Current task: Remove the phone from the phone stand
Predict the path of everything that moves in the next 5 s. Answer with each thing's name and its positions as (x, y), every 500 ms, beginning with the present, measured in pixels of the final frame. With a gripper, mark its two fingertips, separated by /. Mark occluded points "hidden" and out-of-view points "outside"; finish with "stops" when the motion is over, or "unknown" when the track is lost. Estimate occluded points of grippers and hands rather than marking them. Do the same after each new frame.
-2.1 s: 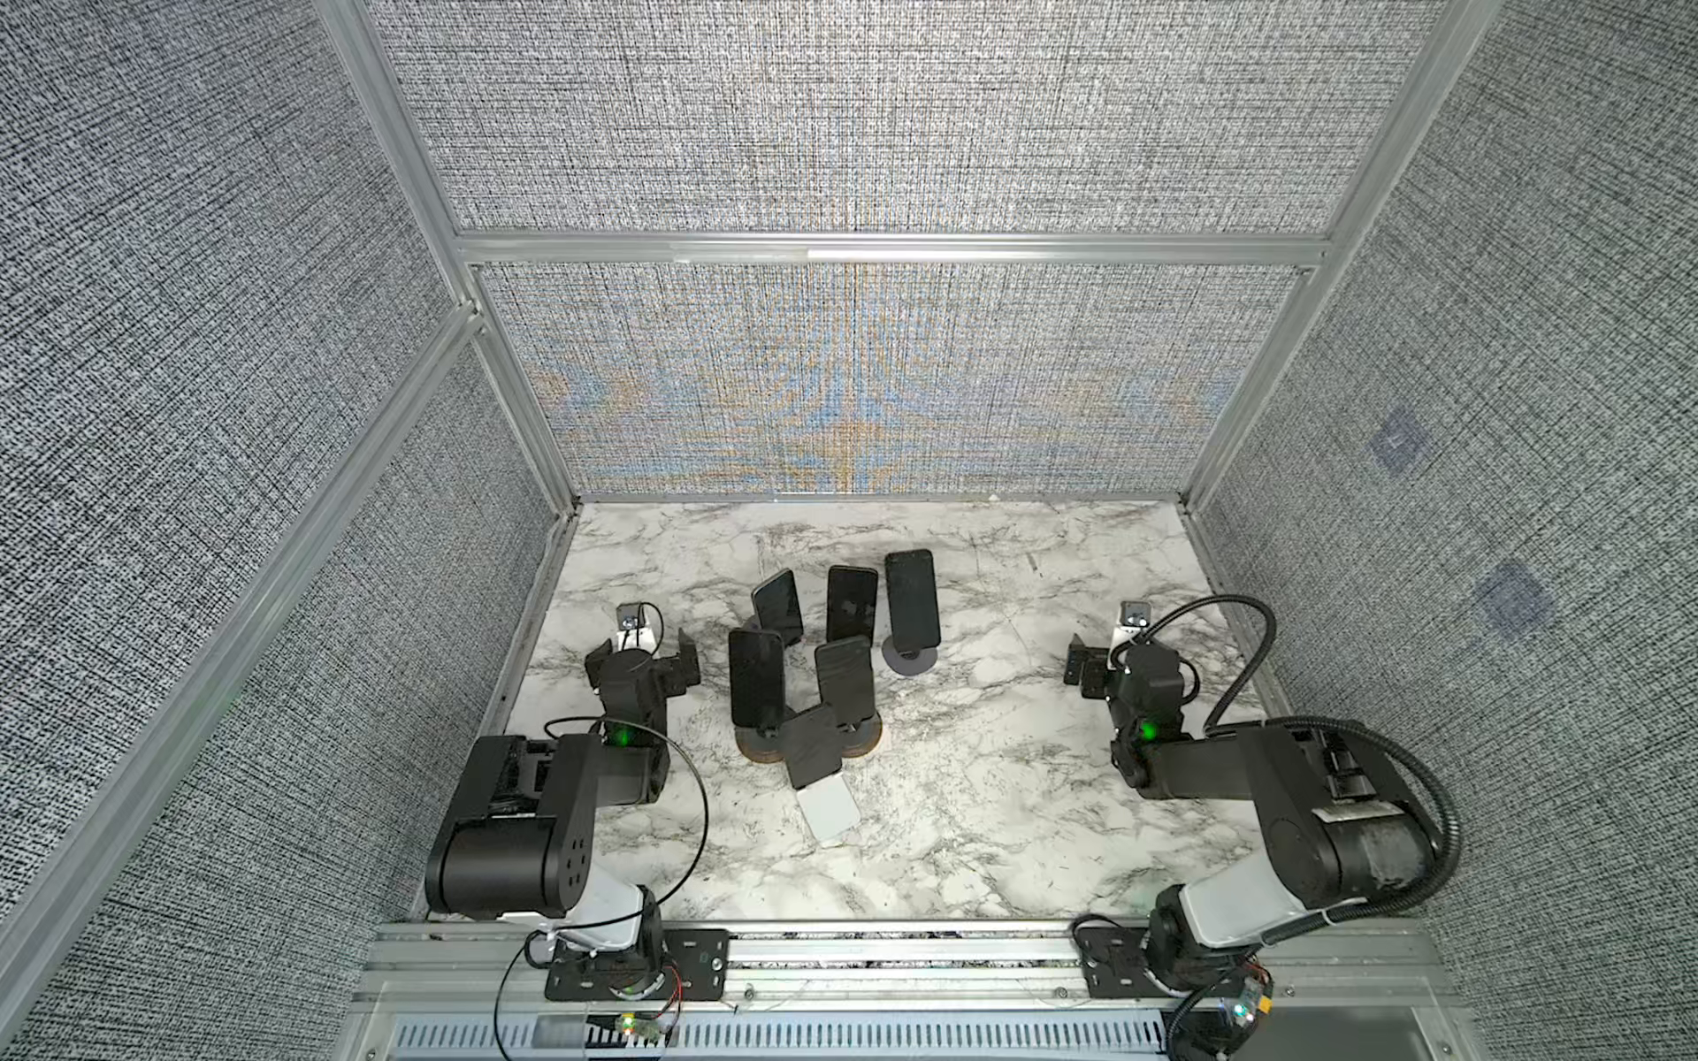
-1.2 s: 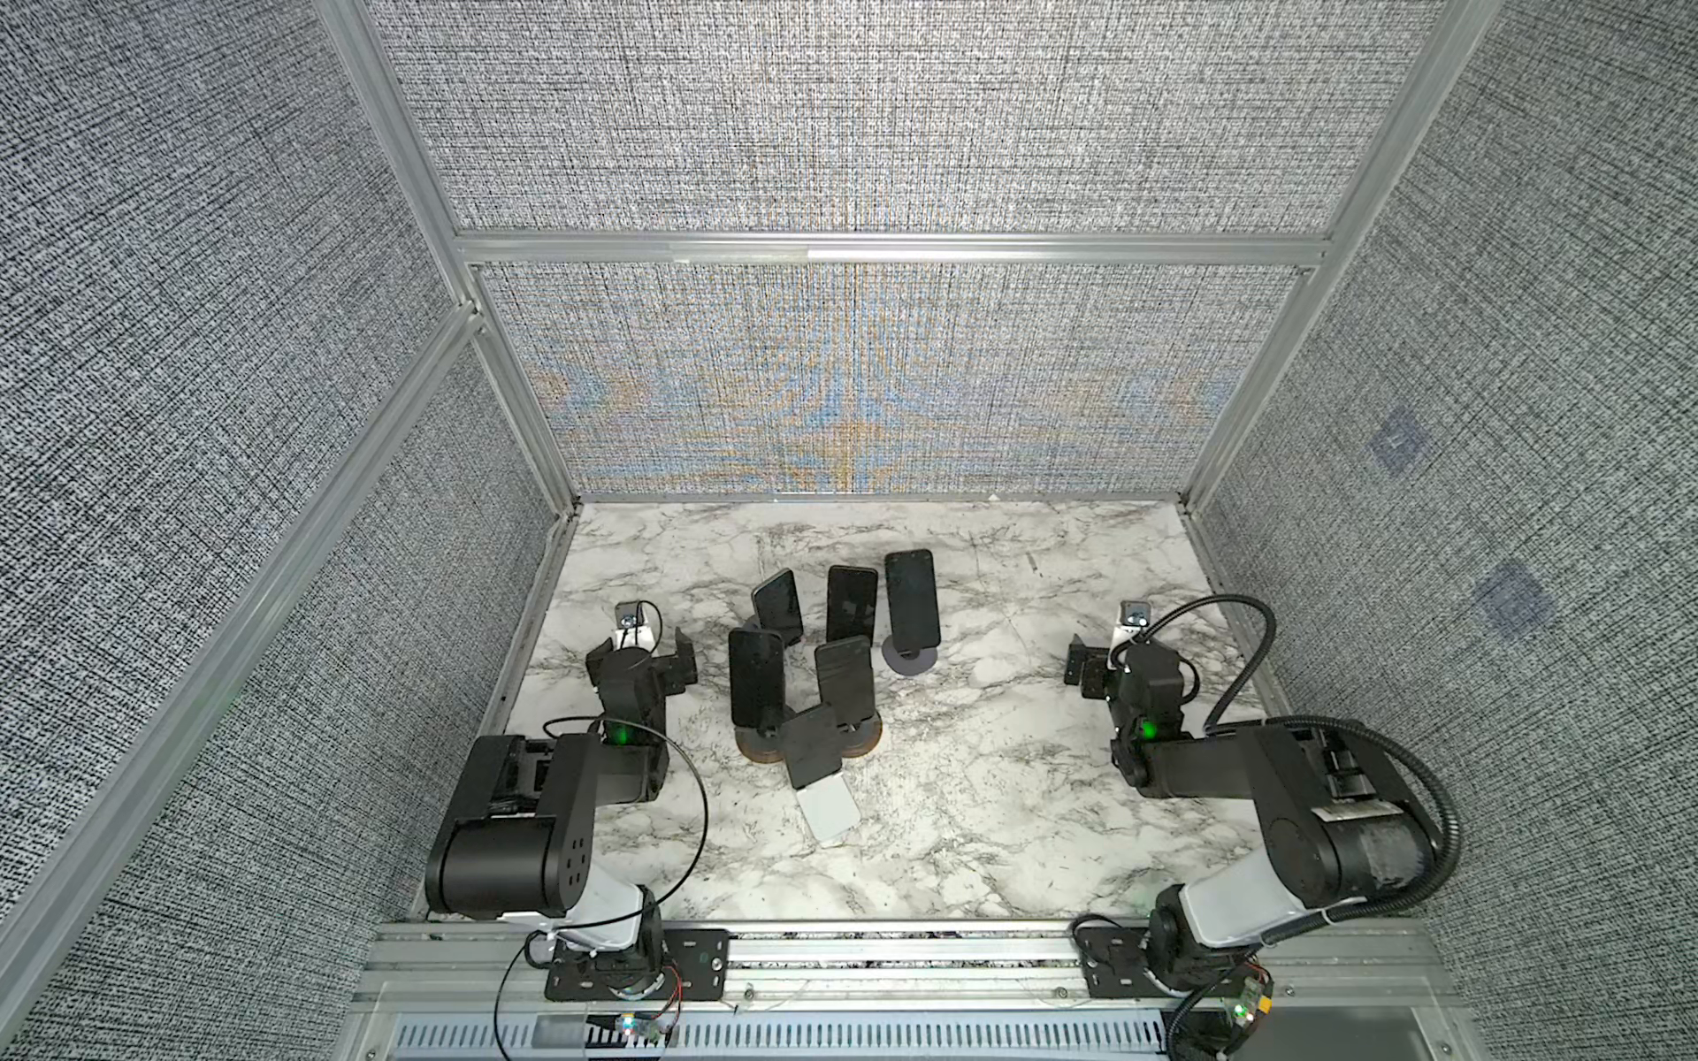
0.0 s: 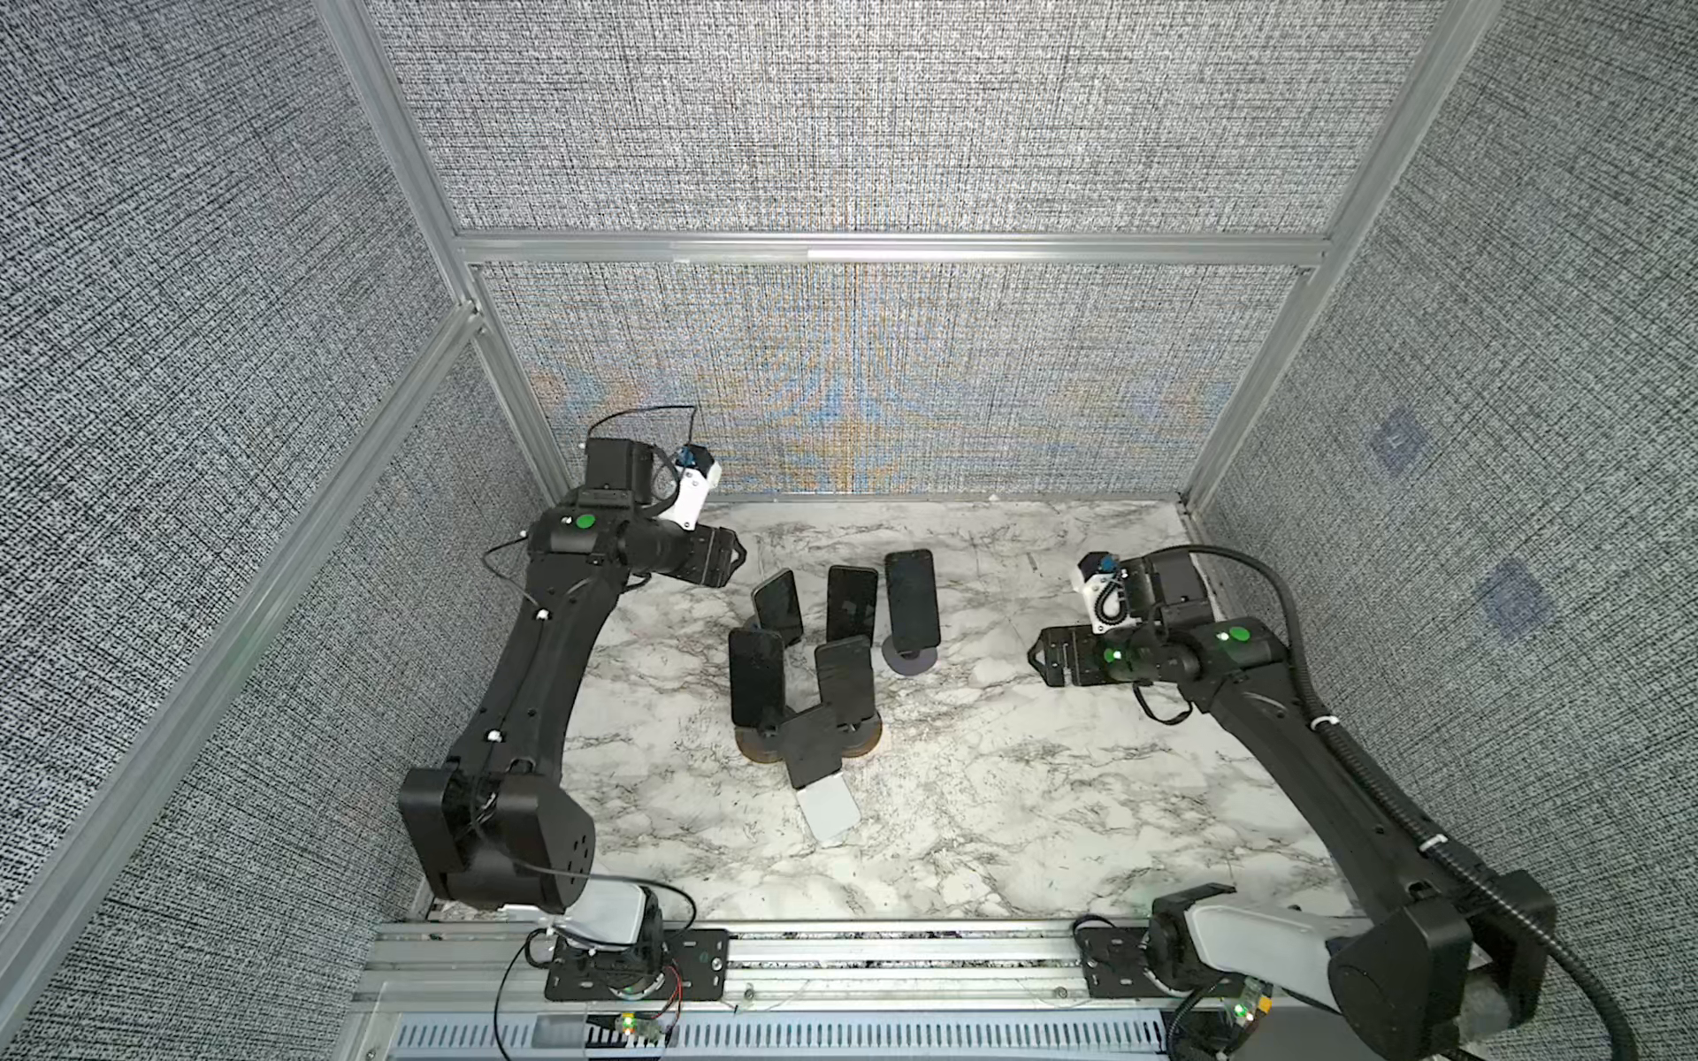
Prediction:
black phone: (777, 607) (777, 607) (777, 607) (779, 589) (780, 570) (780, 517) (854, 546) (883, 570) (883, 574) (883, 576) (900, 571)
robot's left gripper: (696, 544)/(743, 556) (749, 556)/(781, 570) (765, 575)/(788, 586) (774, 591)/(777, 593) (772, 561)/(776, 563) (765, 500)/(770, 502) (828, 527)/(831, 527) (865, 555)/(867, 554) stops
robot's right gripper: (1031, 656)/(1094, 652) (1021, 674)/(1076, 670) (1022, 675)/(1076, 670) (1024, 674)/(1079, 670) (1025, 674)/(1080, 669) (1014, 660)/(1065, 648) (971, 628)/(1018, 591) (912, 630)/(944, 568) (882, 623)/(912, 564) (873, 611)/(902, 567) (881, 603)/(906, 570)

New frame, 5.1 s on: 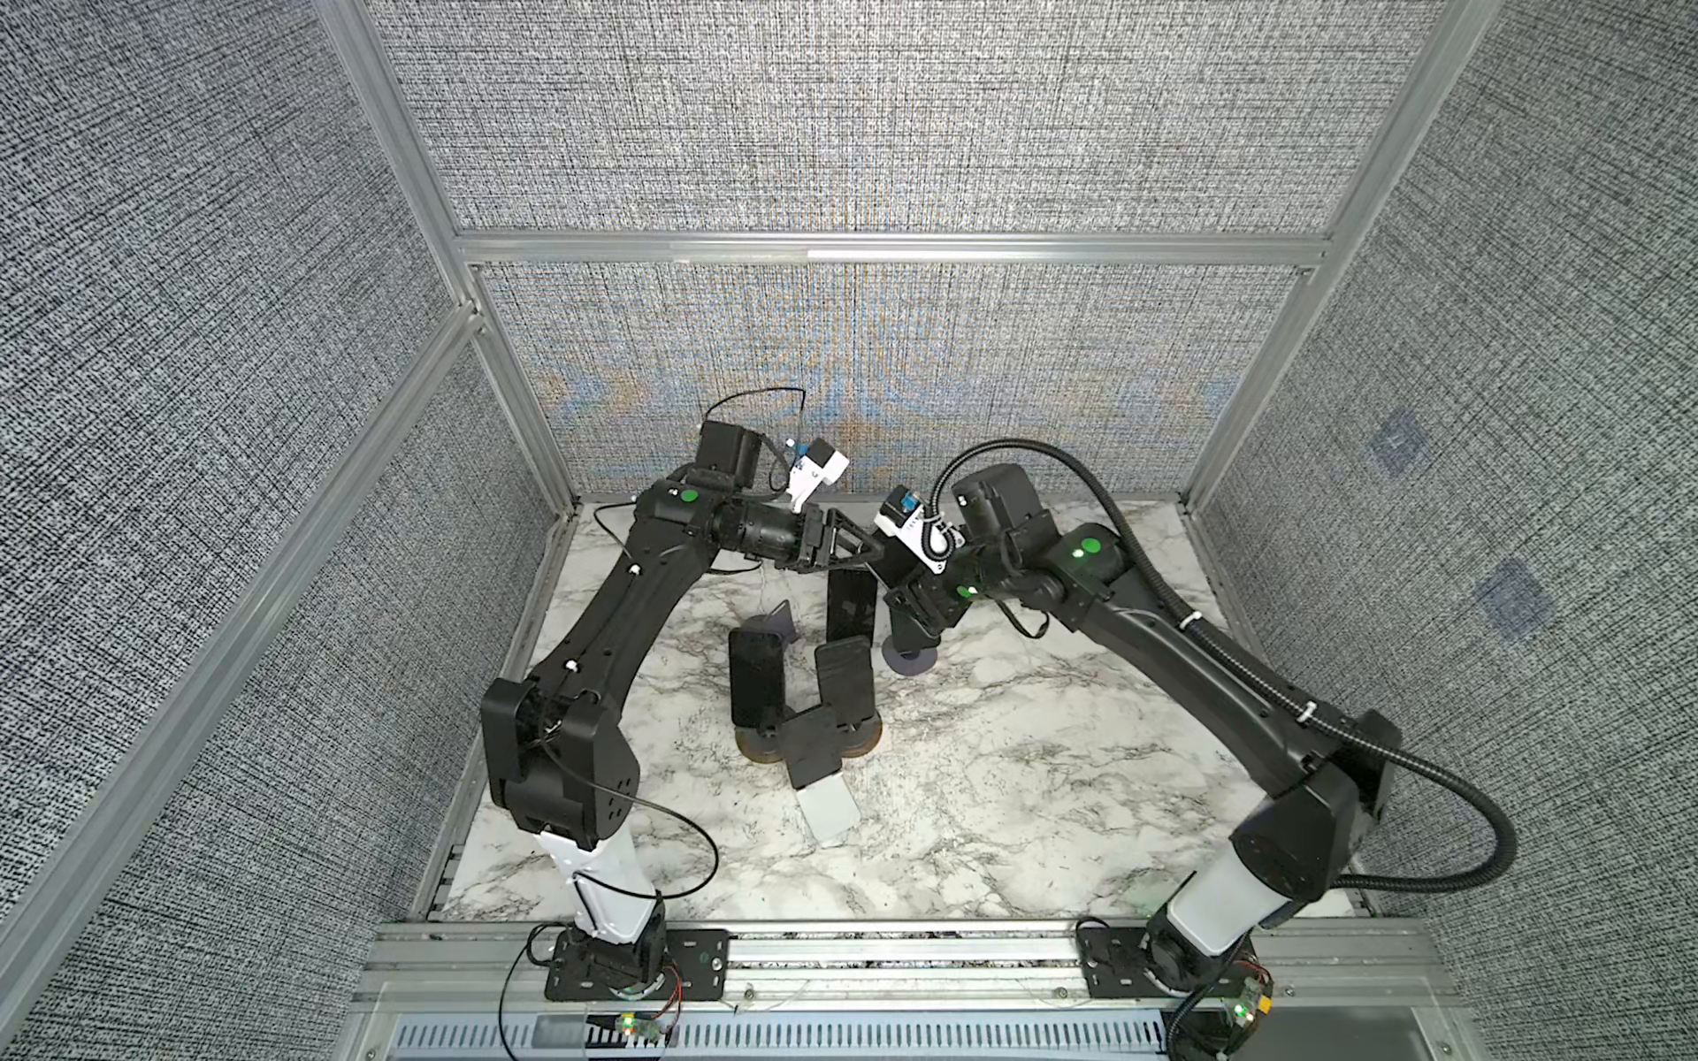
black phone: (905, 570) (976, 558) (991, 576) (981, 591) (977, 600) stops
robot's left gripper: (864, 556)/(882, 552) (799, 546)/(827, 547) (778, 559)/(810, 562) (763, 559)/(797, 562) (751, 556)/(787, 560) (741, 556)/(777, 558) (721, 565)/(777, 575) (711, 617)/(775, 633) (721, 647)/(786, 653) (731, 653)/(788, 658) (739, 656)/(786, 659)
robot's right gripper: (890, 596)/(917, 563) (1011, 575)/(1052, 568) (991, 589)/(1028, 590) (957, 599)/(991, 598) (955, 608)/(990, 609) (948, 608)/(997, 609) (980, 589)/(1038, 593) (1020, 638)/(1082, 641) stops

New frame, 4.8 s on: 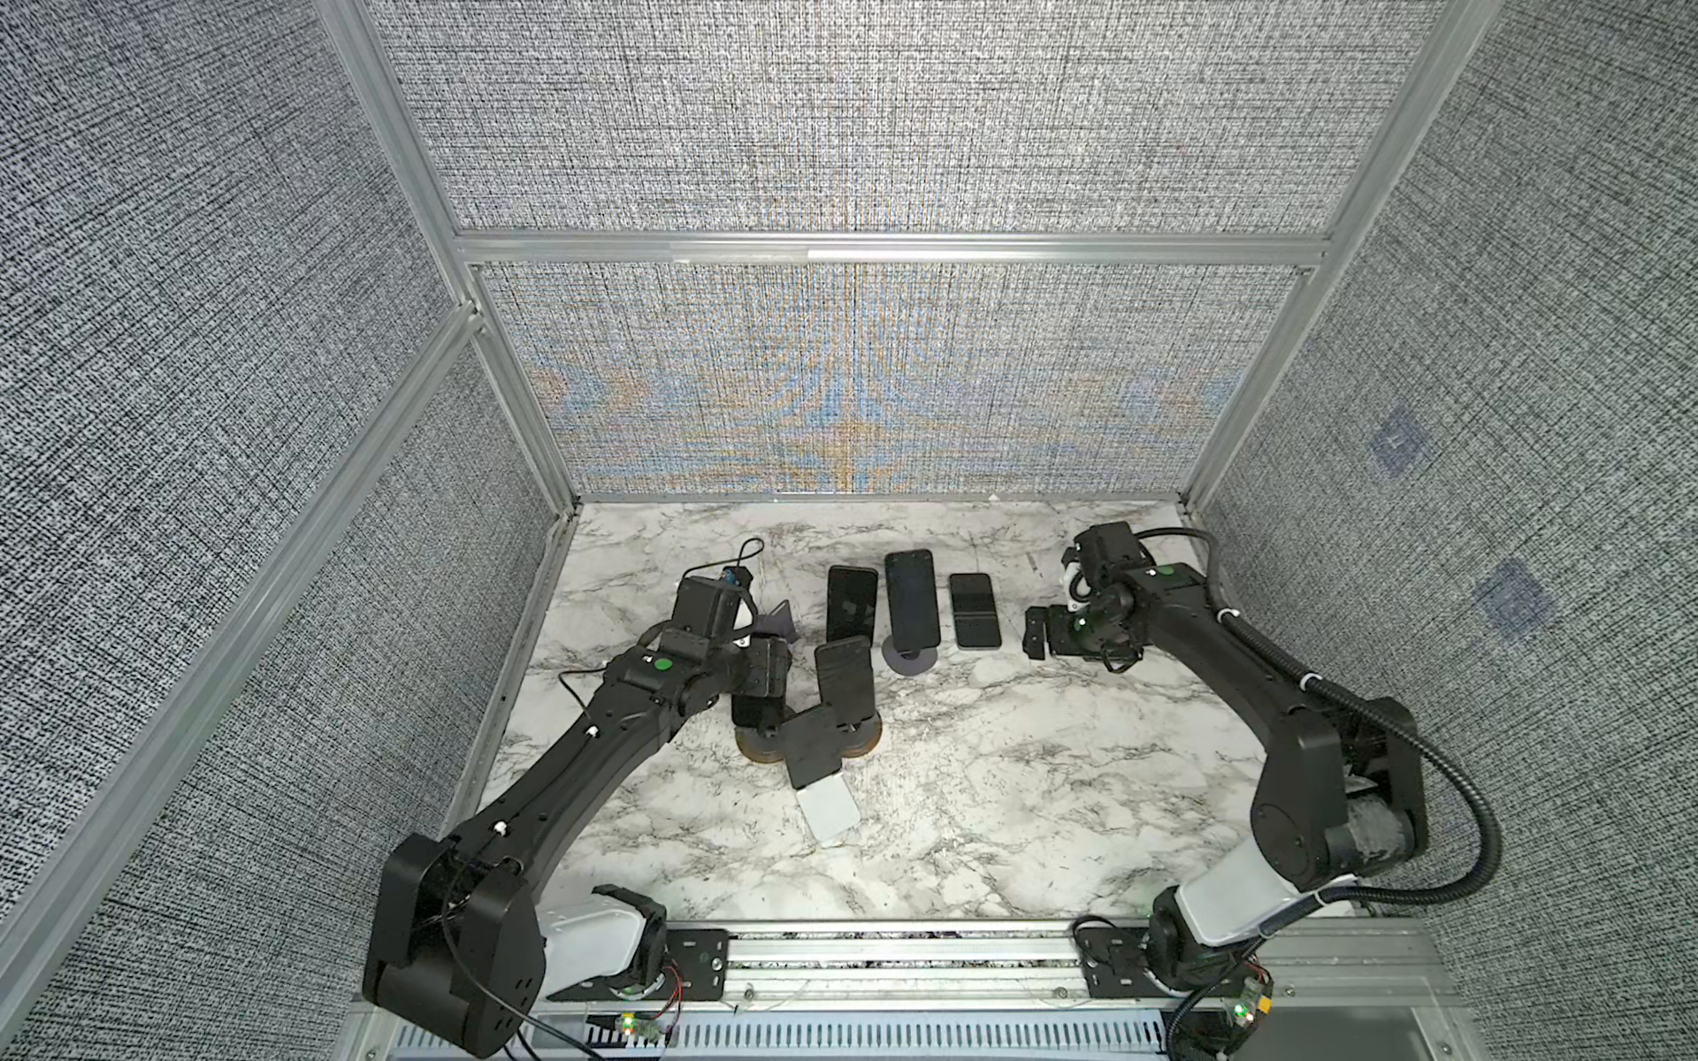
black phone: (756, 679) (759, 682) (755, 652) (761, 601) (797, 572) (829, 577) (834, 578) (892, 576) (1033, 569) (1072, 589) (1053, 599)
robot's left gripper: (737, 656)/(789, 660) (736, 656)/(783, 658) (724, 634)/(774, 637) (728, 569)/(779, 572) (788, 549)/(832, 552) (811, 552)/(850, 553) (812, 553)/(851, 553) (801, 540)/(855, 544) (792, 551)/(847, 556) (768, 560)/(826, 568) (763, 585)/(820, 594)
robot's right gripper: (1026, 647)/(1089, 650) (1024, 651)/(1087, 654) (1021, 651)/(1083, 653) (991, 624)/(1049, 612) (876, 620)/(907, 575) (831, 593)/(845, 577) (837, 582)/(838, 581) (867, 568)/(868, 568) (1046, 553)/(1047, 553) (1086, 589)/(1087, 589) (1058, 595)/(1059, 595)

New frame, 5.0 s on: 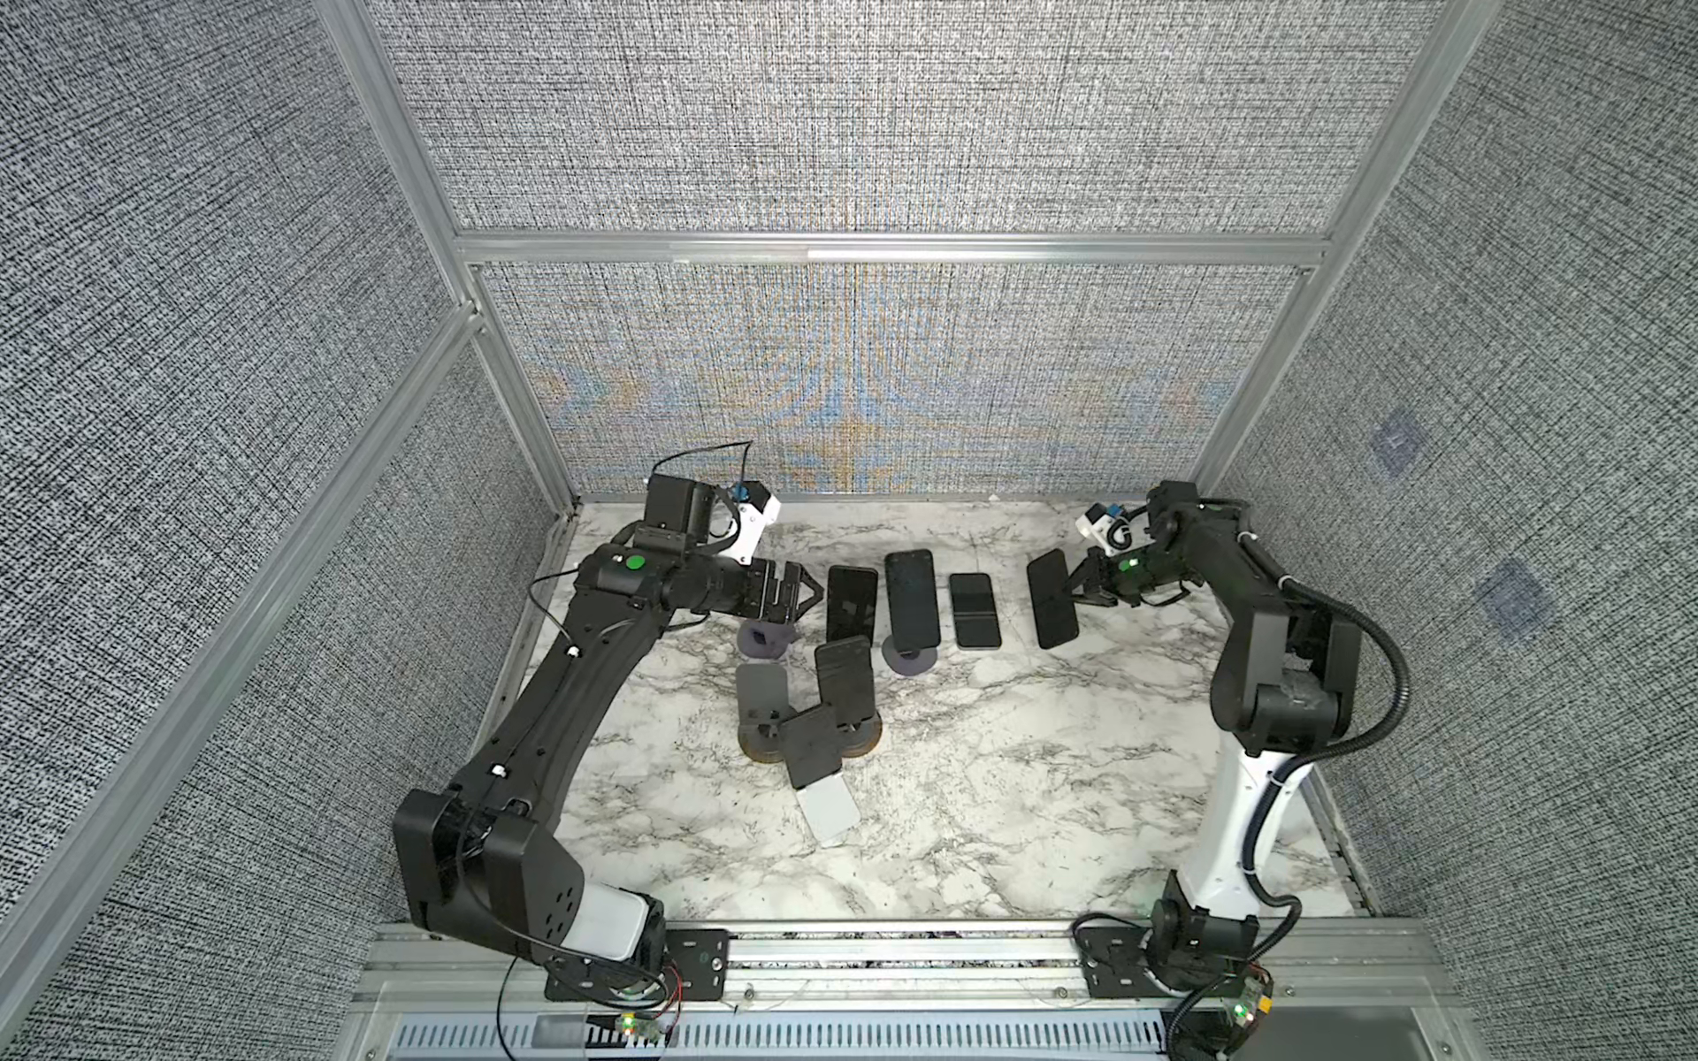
black phone: (1053, 599) (1032, 602) (1019, 607) stops
robot's left gripper: (763, 585)/(820, 594) (762, 588)/(818, 596) (762, 588)/(817, 596) (762, 590)/(817, 598) (763, 590)/(818, 598) (763, 591)/(818, 599) (764, 592)/(819, 600) (765, 593)/(819, 600) (764, 593)/(819, 601) (769, 600)/(825, 614) (758, 664)/(791, 684)
robot's right gripper: (1058, 595)/(1059, 595) (1039, 599)/(1040, 600) (1027, 603)/(1028, 603) (1024, 604)/(1025, 604) (1025, 602)/(1025, 603) (1026, 605)/(1032, 609) (1023, 603)/(1035, 610) (1025, 603)/(1037, 612) (1025, 596)/(1049, 611) (1052, 600)/(1085, 612) (1047, 620)/(1085, 628)

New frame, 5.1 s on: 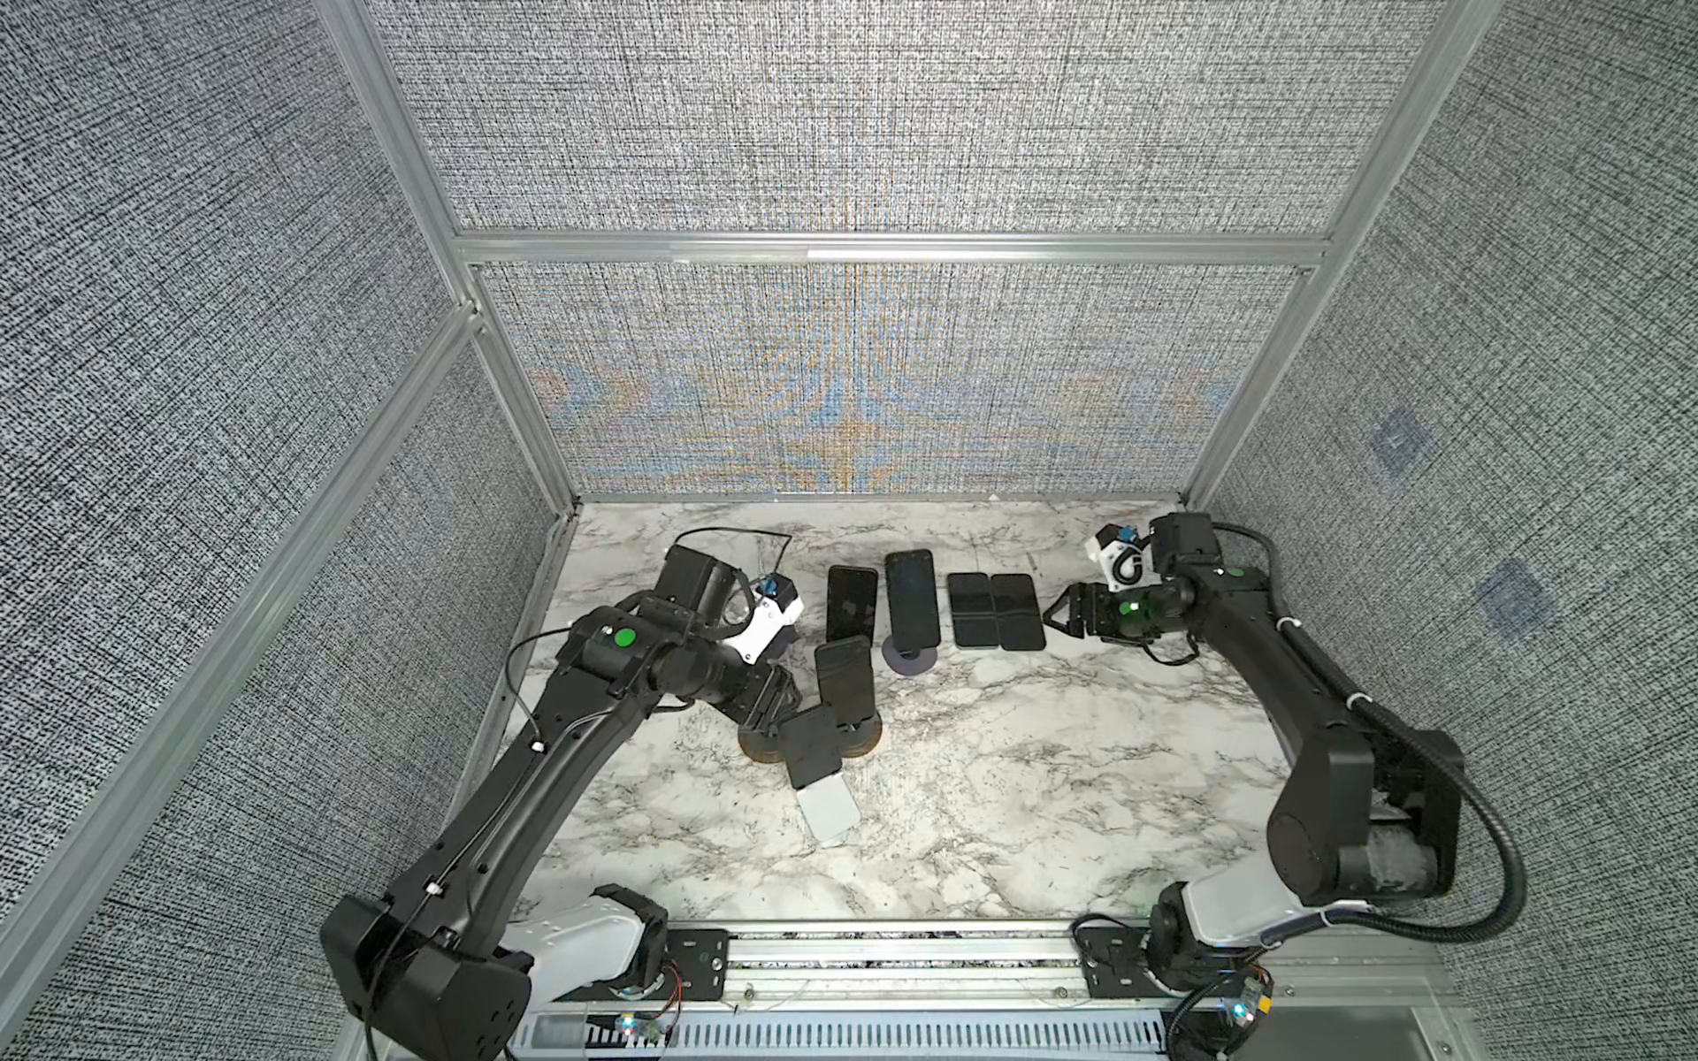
black phone: (812, 745) (812, 745) (812, 746) (817, 745) (833, 731) (857, 710) (881, 690) (893, 676) (894, 669) (948, 635) (1052, 593)
robot's left gripper: (764, 680)/(799, 702) (783, 702)/(814, 725) (796, 719)/(804, 726) (799, 720)/(803, 723) (817, 697)/(820, 701) (859, 649)/(860, 653) (861, 651)/(863, 656) (857, 651)/(859, 656) (852, 616)/(871, 665) (846, 605)/(874, 671) (847, 603)/(876, 668)
robot's right gripper: (1046, 618)/(1084, 625) (1054, 613)/(1094, 617) (1054, 614)/(1093, 618) (1053, 612)/(1092, 615) (995, 628)/(1014, 612) (947, 664)/(944, 636) (917, 685)/(910, 656) (901, 674)/(900, 672) (903, 659)/(902, 658) (956, 636)/(956, 635) (1072, 580)/(1073, 579)

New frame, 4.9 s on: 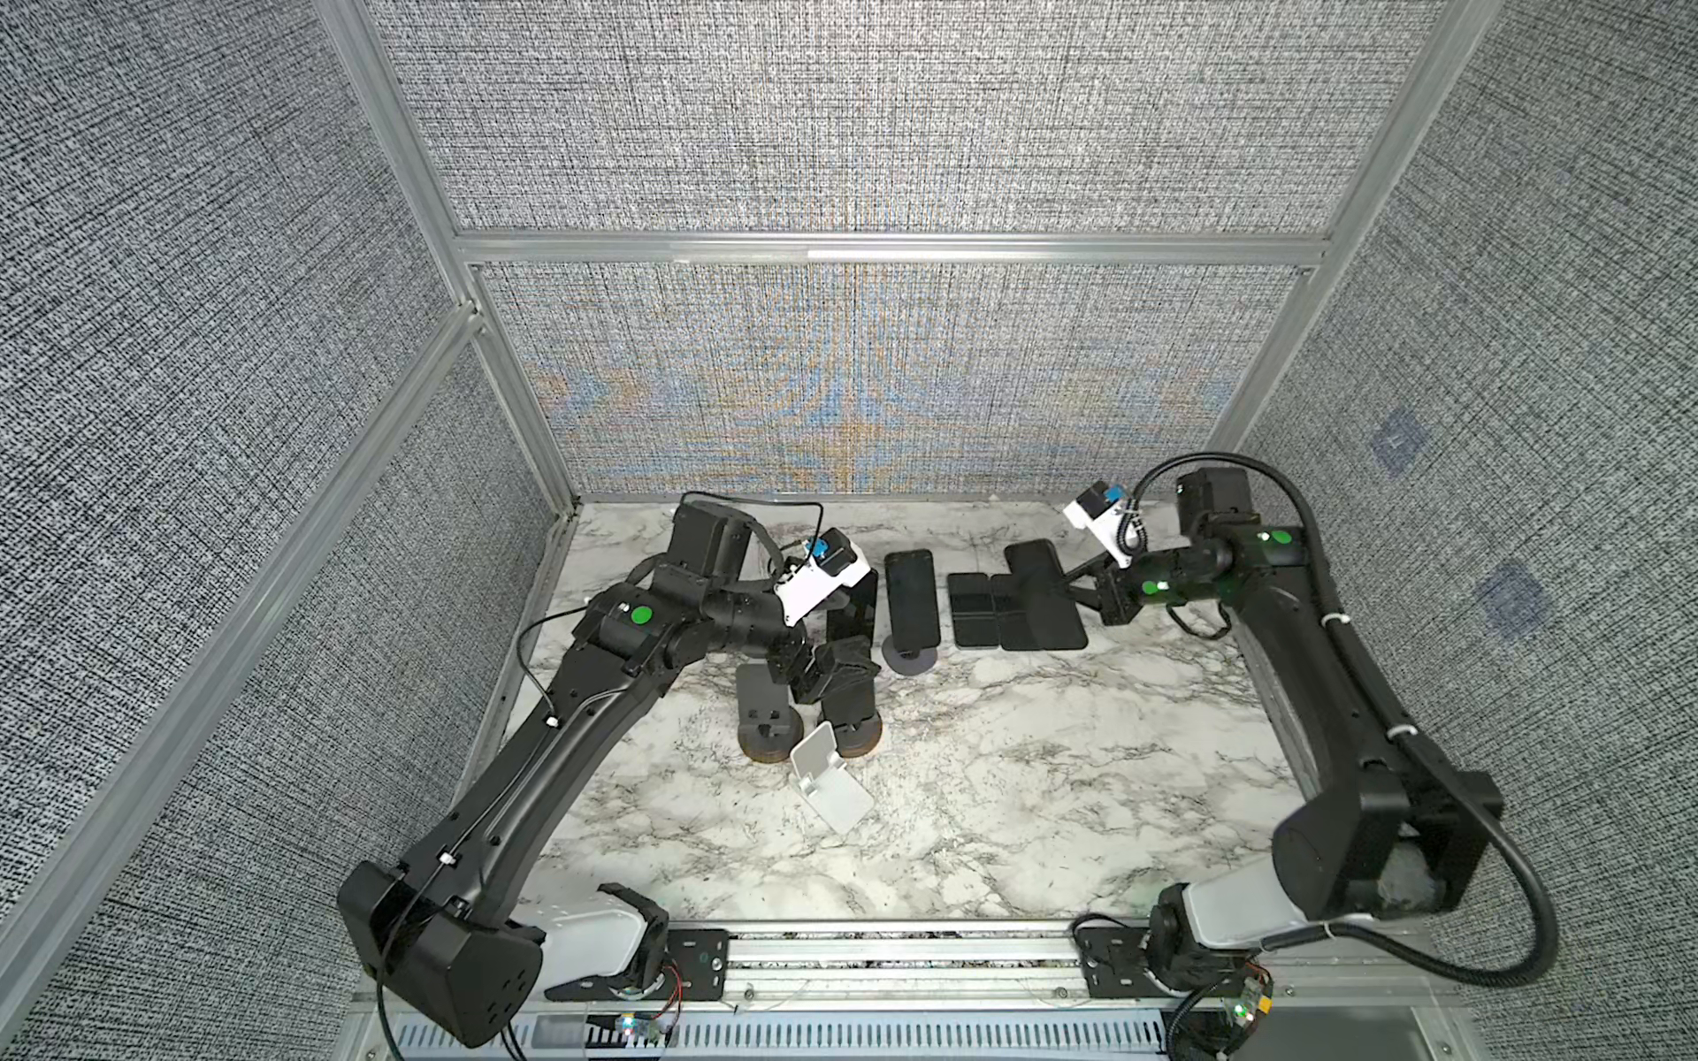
robot's right gripper: (1055, 588)/(1056, 588) (1089, 582)/(1089, 582) (1087, 584)/(1088, 585) (1077, 593)/(1077, 593) (1077, 596)/(1078, 596) (1074, 595)/(1074, 595) (1072, 595)/(1078, 599) (1068, 592)/(1078, 599) (1070, 582)/(1092, 595) (1080, 581)/(1110, 593) (1063, 640)/(1101, 644)

